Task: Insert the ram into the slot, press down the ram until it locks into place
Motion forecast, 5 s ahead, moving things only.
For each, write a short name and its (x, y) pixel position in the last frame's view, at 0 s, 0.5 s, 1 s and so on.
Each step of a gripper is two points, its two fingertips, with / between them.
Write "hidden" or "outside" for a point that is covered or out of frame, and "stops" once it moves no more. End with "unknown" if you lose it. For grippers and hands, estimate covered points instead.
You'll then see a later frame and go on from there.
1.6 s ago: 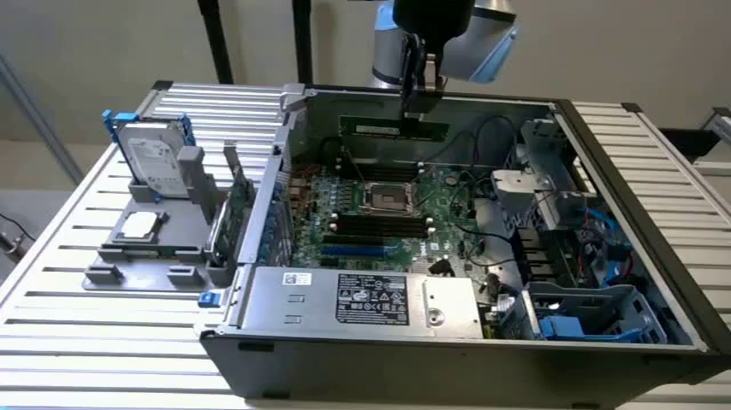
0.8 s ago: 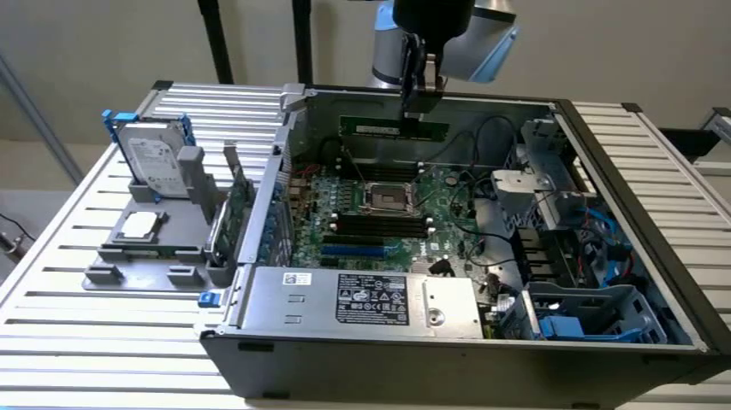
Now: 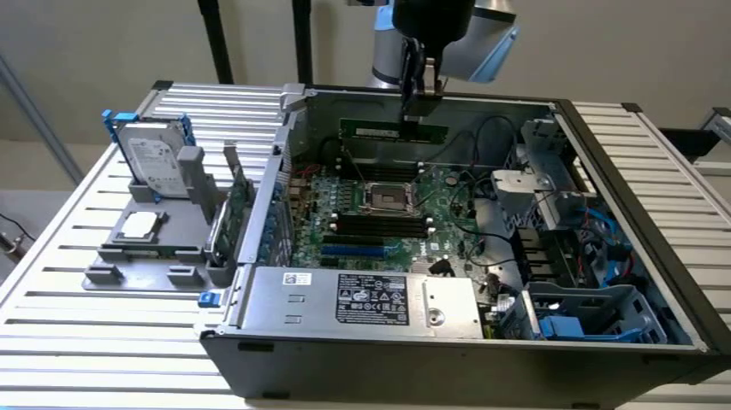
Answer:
green RAM stick: (393, 131) (392, 137) (392, 142) (391, 148) (390, 154) (389, 159) (388, 164) (388, 170) (387, 176) (387, 183) (386, 190)
gripper: (406, 127)/(407, 129) (405, 133)/(405, 135) (404, 139)/(404, 141) (403, 145)/(403, 146) (402, 151)/(402, 152) (401, 156)/(401, 157) (400, 161)/(400, 163) (399, 167)/(399, 168) (398, 174)/(398, 175) (397, 180)/(397, 181) (396, 186)/(396, 187)

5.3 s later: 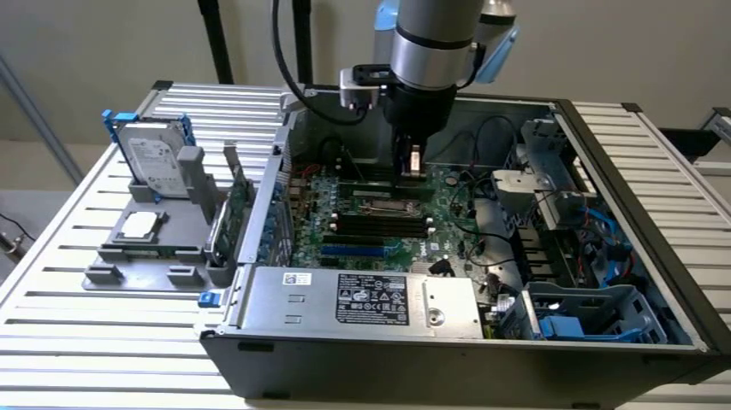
green RAM stick: (385, 194) (384, 198) (383, 203) (383, 208) (383, 210) (383, 212) (383, 213) (383, 215) stops
gripper: (395, 189)/(396, 190) (393, 194)/(393, 196) (391, 199)/(392, 201) (392, 204)/(392, 206) (391, 206)/(392, 208) (391, 207)/(391, 209) (391, 209)/(391, 210) (391, 211)/(391, 213) stops

